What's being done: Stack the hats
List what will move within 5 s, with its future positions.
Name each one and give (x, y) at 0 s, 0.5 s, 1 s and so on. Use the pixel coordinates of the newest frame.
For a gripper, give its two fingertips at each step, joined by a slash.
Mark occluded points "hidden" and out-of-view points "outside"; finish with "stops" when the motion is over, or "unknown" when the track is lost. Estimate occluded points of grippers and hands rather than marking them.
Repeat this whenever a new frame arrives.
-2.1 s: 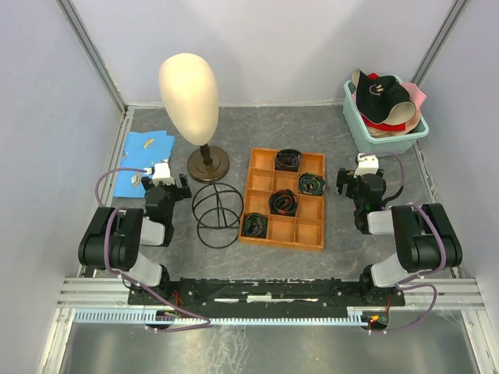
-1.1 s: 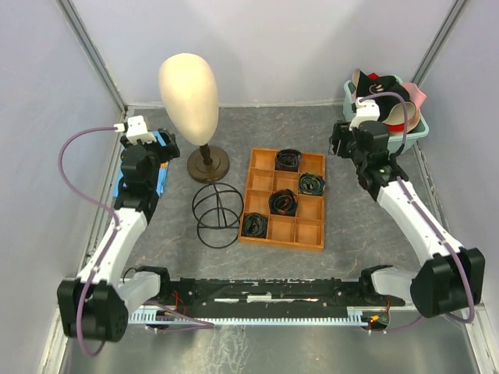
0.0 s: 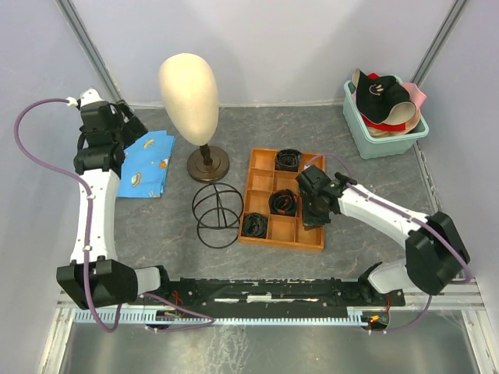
orange compartment tray: (284, 199) (281, 177) (275, 139) (279, 140) (283, 142) (286, 143) (286, 143) (286, 143) (297, 142) (322, 139) (325, 138)
robot's left gripper: (118, 140)/(140, 124) (127, 141)/(148, 127) (130, 144)/(151, 130) (135, 144)/(155, 130) (138, 146)/(157, 133) (137, 146)/(157, 133) (139, 150)/(158, 137) (139, 153)/(159, 140) (141, 159)/(160, 146) (144, 163)/(163, 151) (141, 155)/(160, 143)
robot's right gripper: (307, 228)/(307, 228) (296, 208)/(296, 208) (300, 159)/(300, 159) (319, 157)/(319, 157) (304, 126)/(304, 126) (255, 146)/(260, 146) (252, 159)/(256, 159) (245, 161)/(248, 161) (249, 144)/(250, 144) (281, 132)/(281, 132) (286, 124)/(286, 124)

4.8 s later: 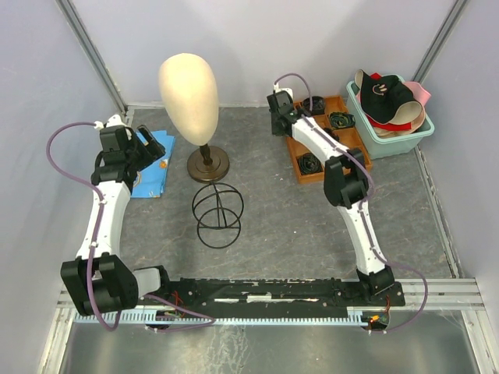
black wire hat stand: (218, 214) (218, 214) (218, 214) (218, 214) (218, 214) (218, 214) (219, 214) (230, 213) (254, 210) (262, 205) (262, 205)
robot's left gripper: (143, 160)/(162, 148) (135, 135)/(153, 122) (135, 141)/(154, 127) (139, 162)/(158, 149) (158, 184)/(173, 171) (191, 210)/(191, 210) (208, 225)/(208, 225) (225, 219)/(225, 219) (253, 208)/(253, 208) (252, 198)/(252, 198) (224, 187)/(224, 187)
robot's right gripper: (281, 131)/(281, 131) (315, 159)/(315, 159) (317, 185)/(317, 185) (315, 182)/(315, 182) (313, 164)/(314, 164) (299, 172)/(301, 172) (303, 173)/(305, 174) (305, 176)/(307, 176) (315, 175)/(317, 175) (320, 175)/(321, 175) (319, 174)/(321, 175)

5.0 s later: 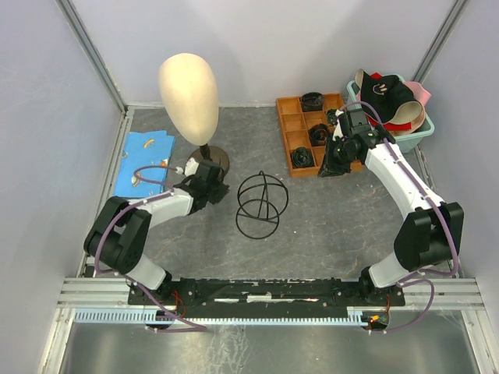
beige mannequin head on stand: (193, 115) (192, 111) (185, 101) (182, 87) stops
robot's left gripper: (227, 190)/(227, 190) (215, 182)/(215, 182) (202, 171)/(202, 171) (201, 152)/(201, 152) (202, 158)/(208, 156) (205, 154)/(216, 150) (208, 157)/(219, 153) (212, 159)/(223, 156) (216, 157)/(227, 153) stops
robot's right gripper: (319, 174)/(321, 175) (320, 176)/(322, 176) (321, 176)/(323, 177) (321, 167)/(323, 167) (348, 120)/(361, 124) (367, 109)/(383, 118) (390, 112)/(405, 122) (402, 110)/(418, 120) (420, 115)/(437, 125) (417, 126)/(428, 132) (399, 118)/(409, 126)

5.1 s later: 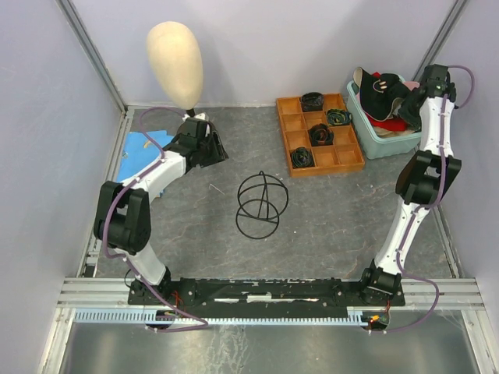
red bucket hat: (386, 108) (384, 104) (445, 53) (422, 54) (362, 79) (316, 95) (294, 97) (284, 95) (277, 96) (273, 100) (276, 121)
robot's left gripper: (216, 161)/(227, 157) (215, 160)/(226, 157) (216, 153)/(227, 150) (219, 149)/(231, 146) (217, 127)/(230, 122) (236, 146)/(246, 138) (241, 135)/(242, 120) (244, 130)/(241, 114) (250, 129)/(247, 111) (247, 104)/(246, 102) (243, 107)/(243, 107)
robot's right gripper: (395, 120)/(405, 128) (400, 118)/(400, 118) (452, 57)/(452, 57) (450, 53)/(450, 53) (374, 74)/(374, 74) (322, 93)/(322, 93) (298, 95)/(298, 95) (288, 90)/(288, 90) (277, 94)/(277, 94) (274, 105)/(274, 105) (286, 126)/(286, 126)

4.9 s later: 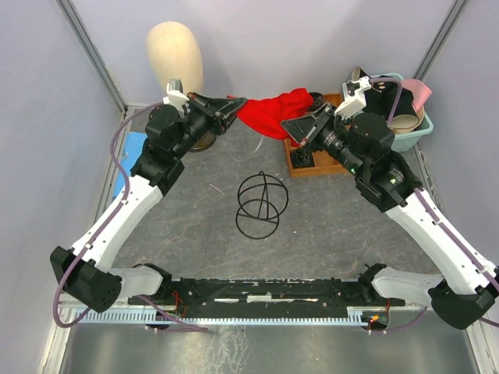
red bucket hat: (275, 115) (280, 142) (270, 162) (259, 176) (258, 187) (258, 188) stops
robot's left gripper: (243, 97)/(243, 97) (249, 134)/(249, 134) (238, 159)/(238, 159) (235, 179)/(235, 179) (227, 190)/(227, 190) (230, 192)/(230, 192) (231, 195)/(231, 195) (231, 209)/(231, 209) (237, 213)/(237, 213) stops
robot's right gripper: (285, 122)/(285, 122) (289, 150)/(289, 150) (282, 168)/(282, 168) (277, 190)/(277, 190) (296, 208)/(302, 207) (288, 214)/(300, 216) (284, 215)/(293, 221) (290, 213)/(294, 222) (298, 195)/(298, 204) (292, 192)/(292, 200) (294, 187)/(293, 196)

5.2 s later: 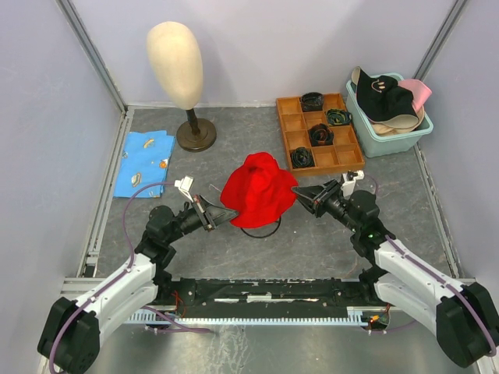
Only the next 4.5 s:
red bucket hat: (258, 191) (262, 193) (263, 193) (263, 197) (260, 198) (263, 201) (266, 205) stops
robot's left gripper: (239, 212)/(239, 212) (232, 210)/(234, 209) (229, 208)/(229, 208) (229, 208)/(229, 208) (225, 214)/(225, 214) (226, 215)/(227, 214) (217, 212)/(222, 205) (204, 175)/(213, 166) (208, 176)/(217, 168) (209, 183)/(219, 175)
robot's right gripper: (292, 189)/(292, 191) (301, 193)/(301, 193) (299, 201)/(299, 201) (299, 215)/(299, 215) (296, 214)/(296, 214) (297, 215)/(300, 218) (302, 208)/(314, 213) (347, 147)/(364, 156) (407, 100)/(422, 112) (416, 101)/(429, 108)

